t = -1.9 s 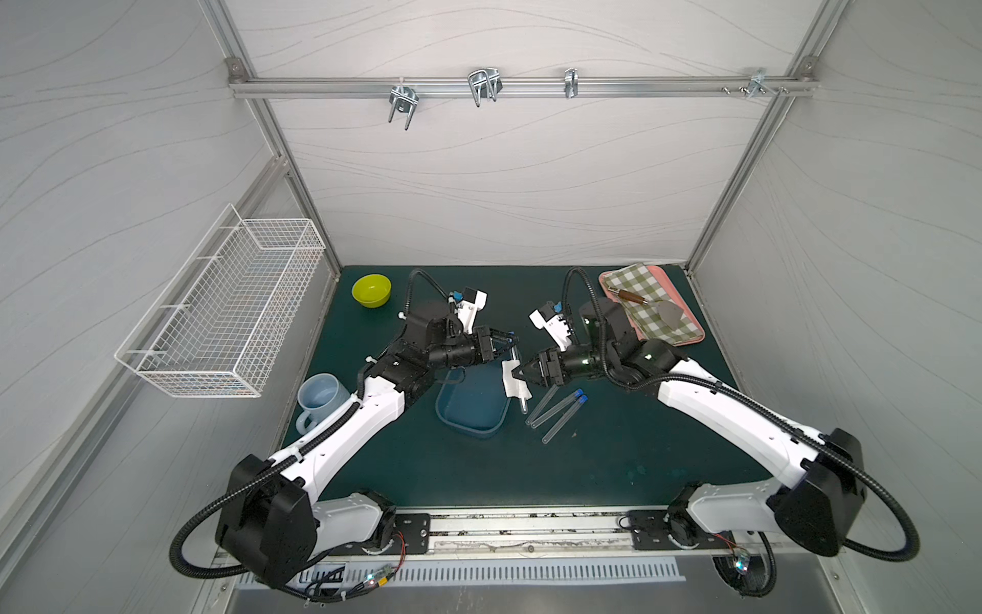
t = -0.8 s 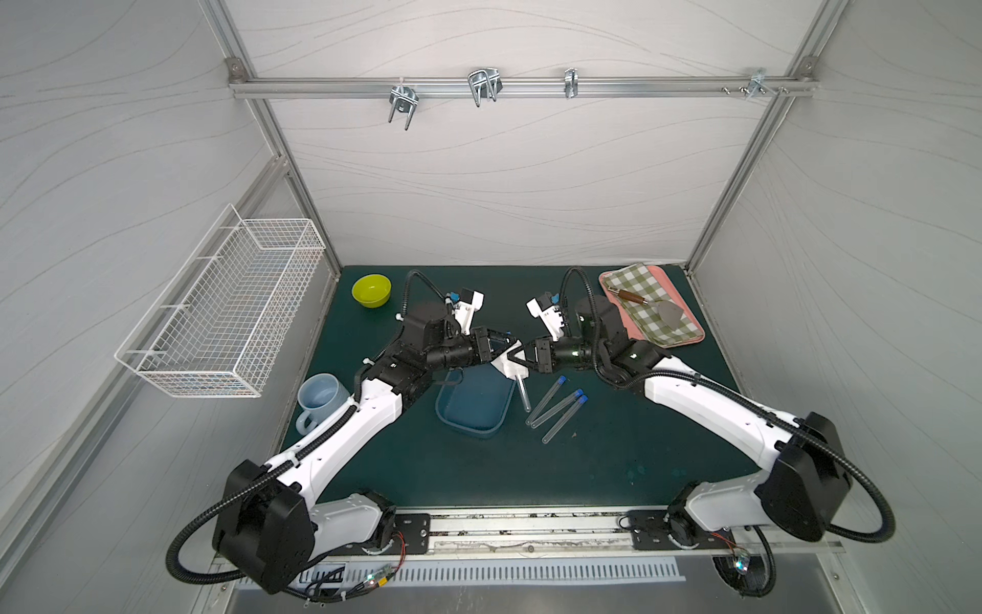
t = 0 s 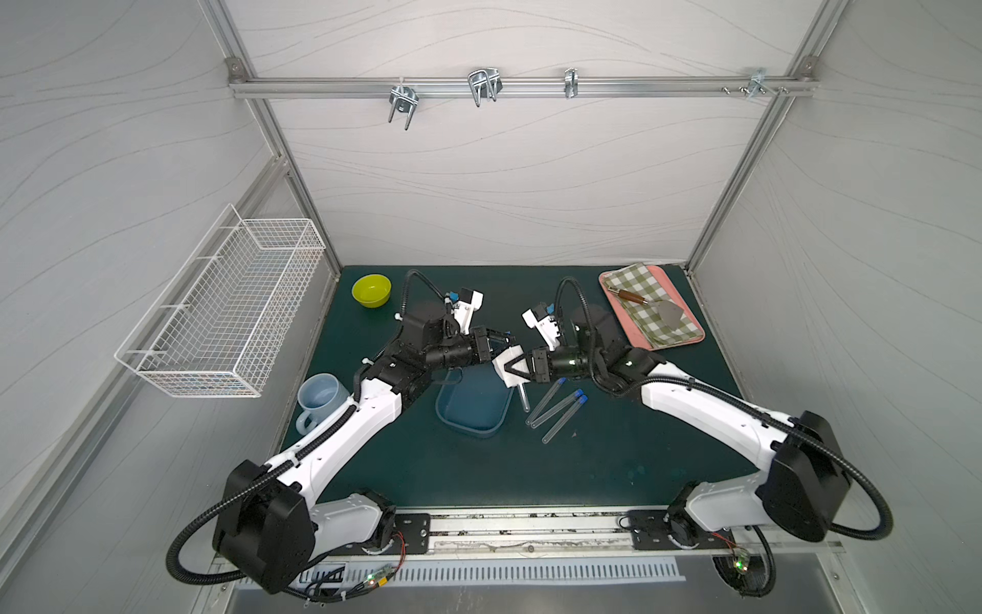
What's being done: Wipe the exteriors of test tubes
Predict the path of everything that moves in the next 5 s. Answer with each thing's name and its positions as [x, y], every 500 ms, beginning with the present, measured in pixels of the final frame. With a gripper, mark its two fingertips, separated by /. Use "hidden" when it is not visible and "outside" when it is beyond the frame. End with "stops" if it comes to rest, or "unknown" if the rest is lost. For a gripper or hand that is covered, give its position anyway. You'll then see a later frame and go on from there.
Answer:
white wipe: [511, 365] [509, 390] [510, 372] [512, 372] [511, 378] [520, 367] [549, 382] [579, 398] [591, 405] [599, 410] [608, 414]
blue-capped test tube: [519, 376] [517, 375] [517, 375] [516, 375] [516, 375] [509, 377] [494, 378] [479, 379] [478, 383] [482, 387] [485, 391]
left gripper: [513, 339]/[513, 347] [513, 339]/[513, 347] [512, 339]/[512, 347] [511, 339]/[511, 347] [510, 339]/[510, 347] [505, 341]/[504, 348] [494, 344]/[492, 352] [483, 348]/[480, 355] [483, 351]/[478, 357] [486, 354]/[479, 359] [489, 358]/[480, 361]
right gripper: [503, 364]/[505, 370] [505, 390]/[506, 396] [504, 371]/[505, 377] [505, 371]/[506, 378] [505, 377]/[505, 383] [512, 364]/[514, 370] [542, 379]/[544, 384] [572, 394]/[574, 399] [585, 401]/[586, 405] [592, 404]/[593, 409] [600, 408]/[600, 413]

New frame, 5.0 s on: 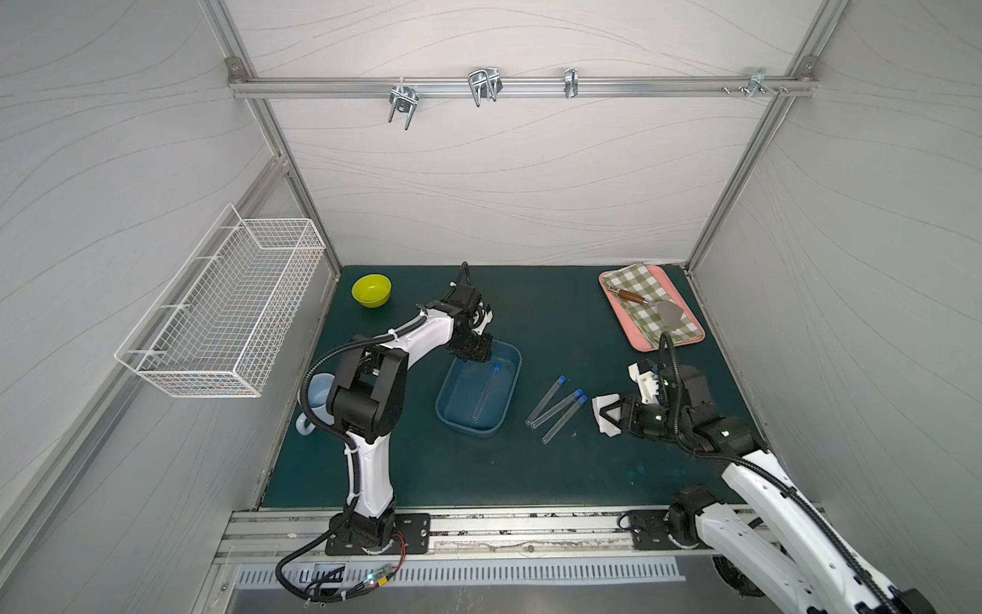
white wipe: [608, 414] [613, 416] [628, 418] [642, 421] [650, 421] [652, 425] stops
blue-capped test tube: [565, 419] [565, 419] [565, 419] [565, 419] [565, 419] [565, 419] [565, 419] [565, 419] [570, 423] [571, 424] [575, 379]
left gripper: [489, 358]/[480, 361] [490, 349]/[482, 356] [489, 357]/[484, 367] [489, 359]/[485, 368] [489, 361]/[484, 371] [487, 367]/[482, 377] [485, 373]/[480, 383] [485, 377]/[480, 387] [486, 378]/[483, 387] [489, 378]/[485, 387] [522, 394]/[519, 404]
right gripper: [600, 408]/[600, 413] [605, 406]/[607, 412] [618, 402]/[625, 410] [633, 396]/[646, 409] [633, 390]/[646, 405] [608, 391]/[621, 406] [583, 392]/[595, 406] [568, 394]/[580, 407] [571, 400]/[580, 406] [569, 399]/[577, 404] [578, 352]/[580, 359]

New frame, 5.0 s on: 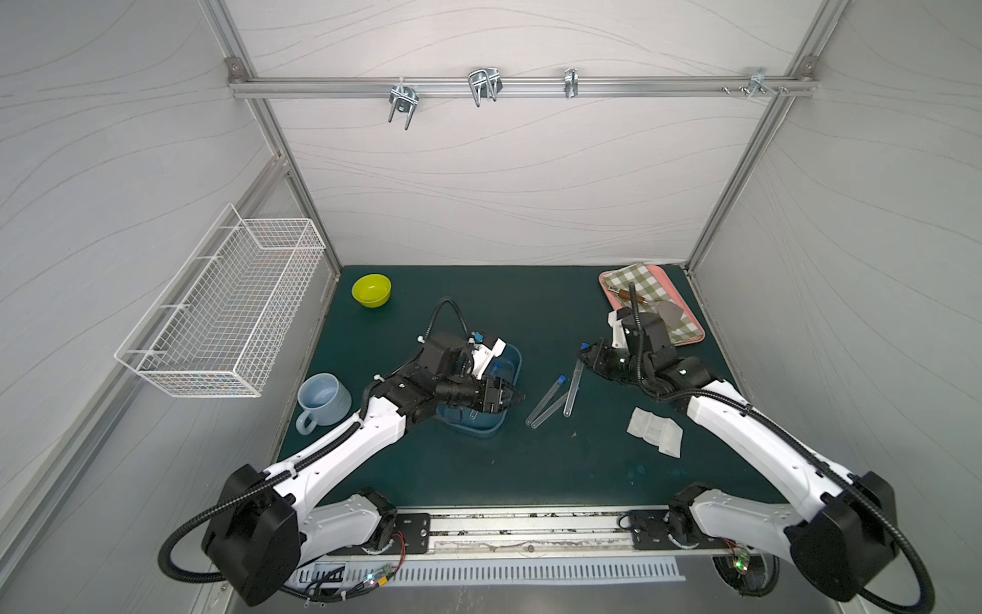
white wipe: [655, 431] [655, 431] [655, 431] [655, 431] [655, 431] [655, 431] [655, 431] [650, 429] [619, 393] [565, 350] [531, 350]
blue-capped test tube: [575, 379] [565, 367] [559, 360] [553, 356] [546, 356] [539, 359] stops
left gripper: [522, 394]/[519, 404] [552, 394]/[549, 404] [556, 386]/[553, 396] [555, 381]/[552, 391] [545, 384]/[543, 392] [537, 387]/[535, 394] stops
right gripper: [578, 352]/[580, 359] [566, 339]/[569, 345] [560, 334]/[563, 341] [555, 331]/[558, 340] [580, 349]/[585, 362] [625, 386]/[633, 397] [630, 408]/[643, 418] [631, 416]/[642, 425] [611, 383]/[616, 390] [566, 344]/[568, 350] [526, 347]/[528, 353]

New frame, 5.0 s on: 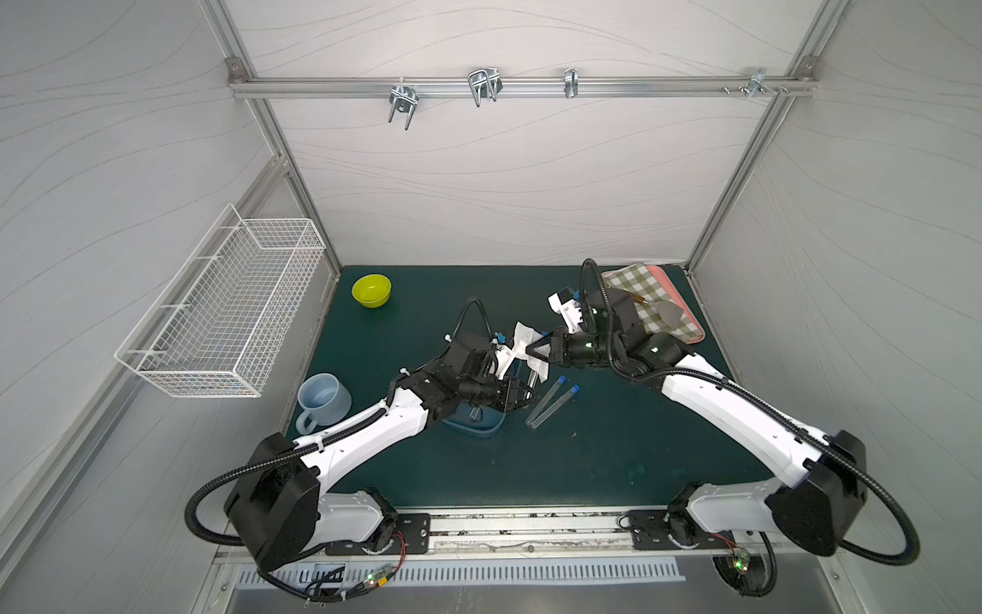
right gripper: [526, 347]/[528, 353] [520, 352]/[526, 361] [519, 348]/[525, 359] [517, 346]/[524, 358] [525, 337]/[532, 349] [526, 333]/[534, 345] [514, 321]/[523, 332] [540, 310]/[545, 321] [535, 322]/[541, 335] [529, 335]/[538, 349] [528, 339]/[537, 356]

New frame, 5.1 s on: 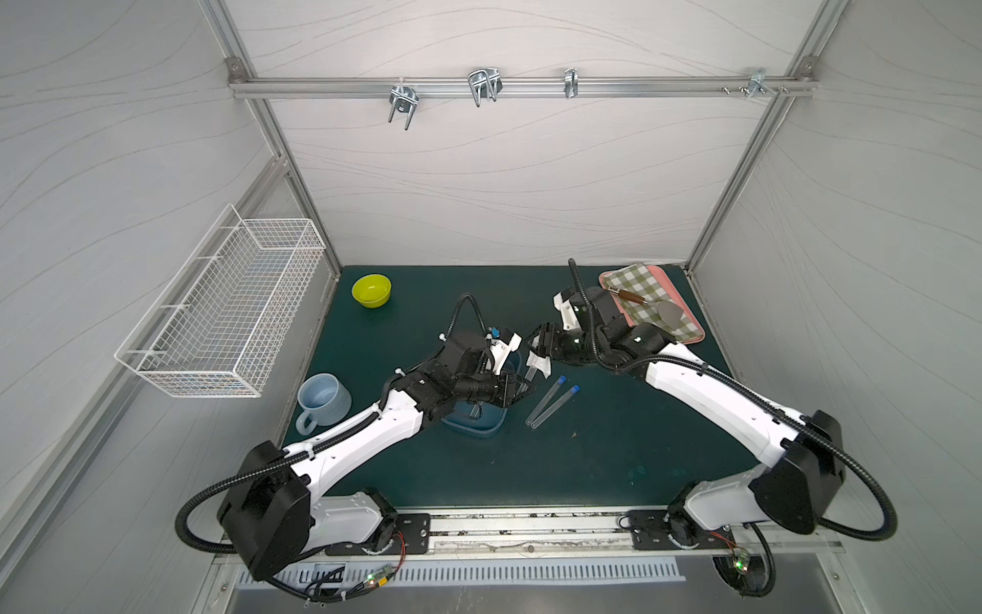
white wipe: [539, 358] [539, 355] [535, 353] [530, 350] stops
right gripper: [529, 338]/[537, 355] [532, 341]/[540, 356] [539, 338]/[543, 350] [525, 342]/[530, 351] [524, 340]/[527, 348] [525, 338]/[526, 344] [525, 335]/[526, 341] [522, 333]/[524, 340] [513, 354]/[515, 360] [517, 343]/[519, 349] [515, 341]/[517, 347]

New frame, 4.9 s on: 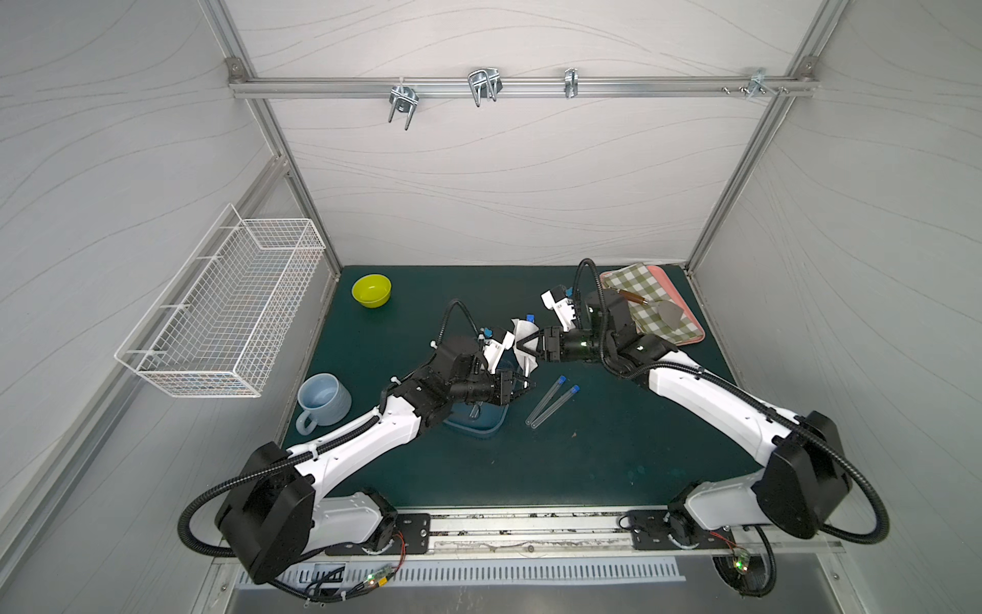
right gripper: [516, 341]/[517, 347] [514, 340]/[515, 346] [512, 347]/[513, 353] [512, 349]/[513, 356] [513, 333]/[515, 339] [514, 329]/[516, 335] [511, 341]/[513, 347] [508, 351]/[510, 357] [509, 340]/[511, 348] [511, 333]/[514, 342] [529, 325]/[534, 336]

